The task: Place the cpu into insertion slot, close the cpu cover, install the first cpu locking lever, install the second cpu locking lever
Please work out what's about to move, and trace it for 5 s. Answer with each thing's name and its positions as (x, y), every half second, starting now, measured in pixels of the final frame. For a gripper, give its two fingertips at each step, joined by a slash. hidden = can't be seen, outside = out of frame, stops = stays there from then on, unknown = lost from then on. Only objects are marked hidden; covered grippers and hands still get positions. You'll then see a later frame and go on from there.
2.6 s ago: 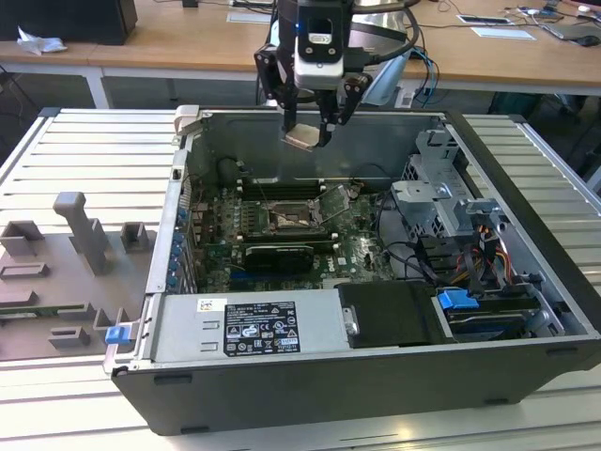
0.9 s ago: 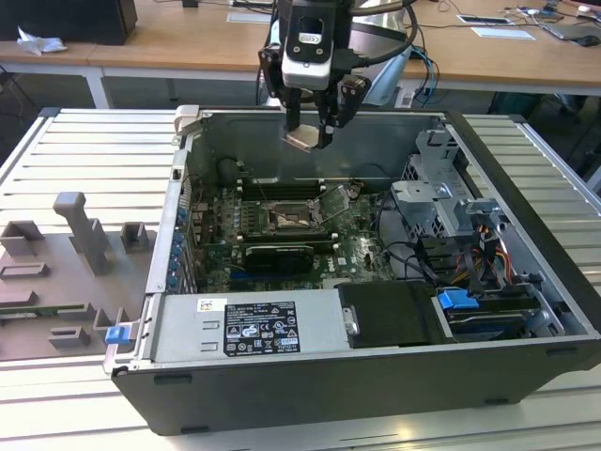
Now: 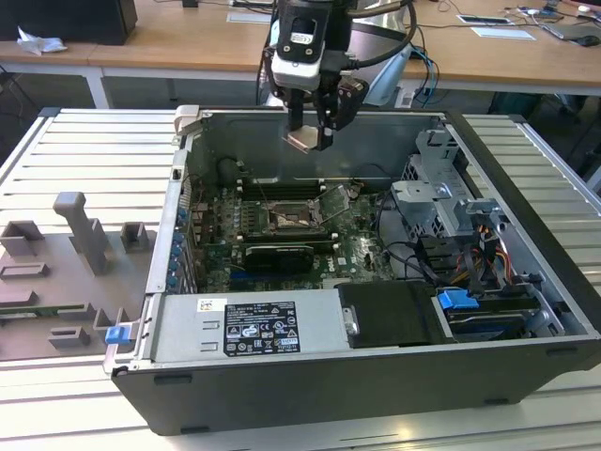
gripper: (322, 149)/(297, 134) (322, 150)/(298, 134) (322, 150)/(299, 134) (321, 151)/(300, 134) (321, 152)/(301, 135) (321, 153)/(302, 135) (321, 153)/(303, 135) (321, 154)/(303, 136) (320, 156)/(304, 137) (319, 158)/(306, 139) (318, 162)/(308, 142)

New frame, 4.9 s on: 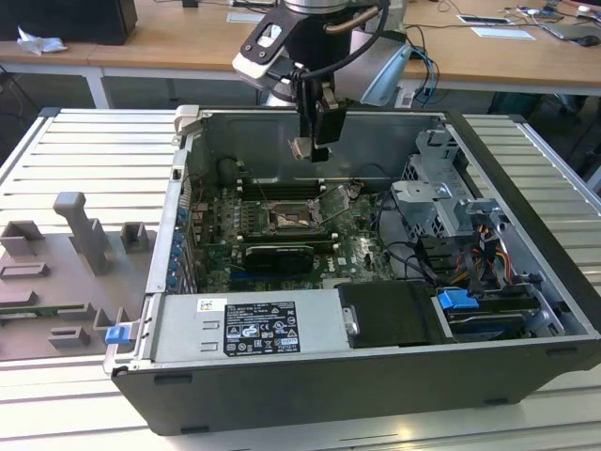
silver CPU chip: (306, 149) (306, 155) (306, 162) (306, 169) (305, 175) (305, 180) (304, 186) (302, 192) (301, 196) (299, 200) (296, 204)
gripper: (318, 161)/(308, 142) (316, 168)/(307, 148) (314, 177)/(308, 157) (313, 184)/(308, 163) (312, 189)/(308, 169) (311, 193)/(306, 173) (310, 199)/(305, 179) (307, 205)/(302, 185) (306, 208)/(301, 188) (303, 213)/(299, 193) (300, 217)/(296, 197)

